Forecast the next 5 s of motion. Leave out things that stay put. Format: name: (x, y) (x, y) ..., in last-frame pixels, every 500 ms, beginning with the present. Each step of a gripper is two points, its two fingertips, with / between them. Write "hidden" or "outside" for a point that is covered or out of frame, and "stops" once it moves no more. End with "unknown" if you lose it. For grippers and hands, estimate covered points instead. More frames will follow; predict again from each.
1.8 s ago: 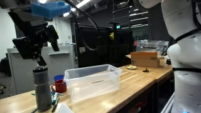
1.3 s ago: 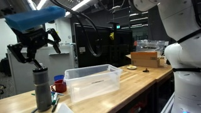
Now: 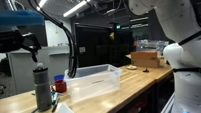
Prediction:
black robot gripper: (2, 75)/(35, 62) (1, 72)/(34, 59) (11, 61)/(41, 51) (16, 58)/(45, 48) (16, 58)/(46, 48) (15, 60)/(44, 50) (15, 62)/(43, 54) (20, 61)/(46, 54) (24, 59)/(49, 54) (25, 61)/(48, 56) (26, 64)/(48, 58)

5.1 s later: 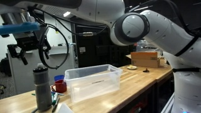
black robot gripper: (26, 64)/(48, 59) (26, 65)/(48, 60) (27, 65)/(48, 60) (26, 62)/(47, 58) (26, 65)/(47, 61) (28, 69)/(48, 64) (30, 72)/(49, 67) (32, 76)/(50, 71) (32, 77)/(49, 72) (31, 77)/(48, 73) (26, 77)/(44, 73)

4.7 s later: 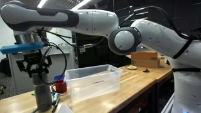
gray water bottle: (42, 89) (39, 89) (46, 88) stops
black pen: (56, 105) (56, 105) (58, 105) (60, 104) (61, 103) stops
black robot gripper: (31, 77)/(48, 73) (24, 76)/(42, 72) (18, 65)/(37, 63) (19, 66)/(40, 64) (21, 67)/(43, 64) (18, 70)/(41, 66) (11, 73)/(37, 68) (1, 72)/(30, 65) (18, 69)/(41, 62) (31, 71)/(51, 64) (36, 79)/(54, 71)

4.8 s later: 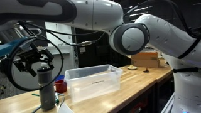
gray water bottle: (46, 87) (46, 87) (46, 87) (46, 87) (46, 86) (45, 82) (43, 73) (40, 65) (42, 57) (48, 50) (55, 47)
black robot gripper: (35, 76)/(53, 68) (37, 83)/(54, 75) (35, 83)/(52, 77) (34, 80)/(51, 75) (35, 80)/(48, 75) (34, 76)/(46, 72) (32, 67)/(44, 63) (29, 58)/(42, 55) (32, 50)/(44, 47) (39, 42)/(50, 40) (47, 39)/(57, 37)

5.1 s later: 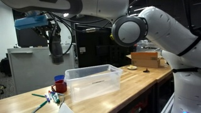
gray water bottle: (56, 46) (61, 46) (63, 49) (64, 50) (66, 49) (69, 48) (72, 47) (75, 48) (78, 51) (80, 60) (83, 69)
black robot gripper: (48, 39)/(58, 37) (54, 39)/(64, 37) (58, 41)/(67, 40) (60, 43)/(68, 41) (62, 41)/(70, 39) (65, 41)/(73, 38) (68, 40)/(76, 37) (71, 42)/(79, 39) (73, 45)/(81, 41) (73, 48)/(81, 43) (72, 51)/(81, 46)

